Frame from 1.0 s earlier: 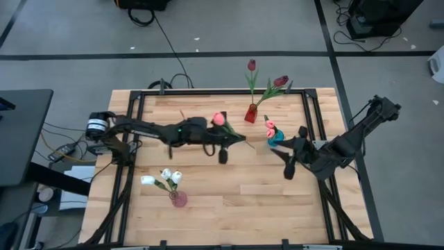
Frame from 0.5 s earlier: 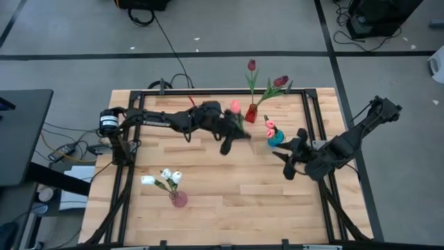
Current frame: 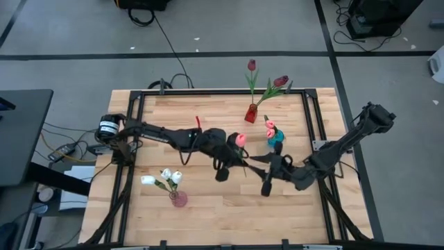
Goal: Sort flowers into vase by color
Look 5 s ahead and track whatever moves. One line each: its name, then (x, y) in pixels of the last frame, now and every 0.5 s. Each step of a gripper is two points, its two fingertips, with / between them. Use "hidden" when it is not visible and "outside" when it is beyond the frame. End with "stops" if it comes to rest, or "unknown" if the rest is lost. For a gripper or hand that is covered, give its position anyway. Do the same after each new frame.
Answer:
pink tulip with green stem: (242, 152) (241, 156) (253, 152) (269, 145) (289, 127) (298, 109) (294, 108) (288, 115) (281, 115) (281, 110) (283, 108)
robot's left gripper: (247, 164)/(247, 164) (247, 168)/(247, 168) (245, 162)/(242, 171) (232, 147)/(230, 157) (216, 137)/(215, 148) (203, 130)/(202, 140) (192, 130)/(192, 139) (185, 133)/(185, 142) (181, 134)/(181, 143) (177, 131)/(178, 139) (180, 138)/(180, 146)
robot's right gripper: (248, 164)/(250, 157) (238, 164)/(240, 159) (247, 160)/(247, 159) (260, 155)/(260, 155) (285, 133)/(285, 132) (290, 115)/(290, 115) (286, 114)/(286, 114) (281, 121)/(282, 120) (279, 132)/(282, 128) (278, 138)/(279, 133) (277, 140)/(277, 135)

